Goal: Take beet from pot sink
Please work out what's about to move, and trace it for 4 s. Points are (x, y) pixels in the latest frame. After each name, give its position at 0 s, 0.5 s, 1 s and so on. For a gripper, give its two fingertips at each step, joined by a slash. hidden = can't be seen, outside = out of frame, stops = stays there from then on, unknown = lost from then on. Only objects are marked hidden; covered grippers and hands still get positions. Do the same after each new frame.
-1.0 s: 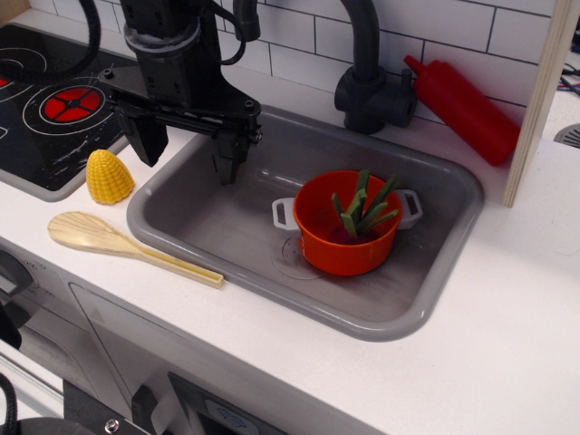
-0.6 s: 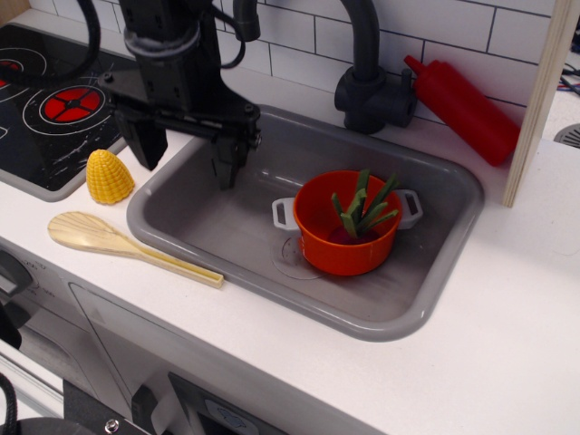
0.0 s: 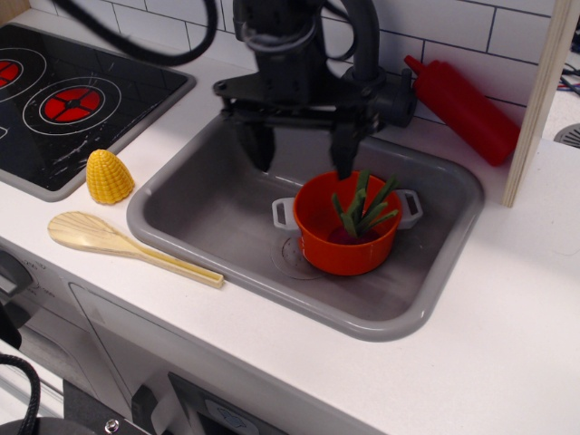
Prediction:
purple beet with green leaves: (358, 223) (358, 223) (358, 223) (351, 195) (344, 168) (279, 176) (225, 206) (232, 225) (234, 229)
black robot gripper: (263, 170)/(343, 178) (308, 192)/(387, 200) (336, 204)/(385, 208) (333, 168)/(367, 171) (330, 132)/(350, 135) (257, 138)/(274, 140) (197, 169)/(213, 172) (190, 193)/(219, 195) (173, 177)/(244, 179)

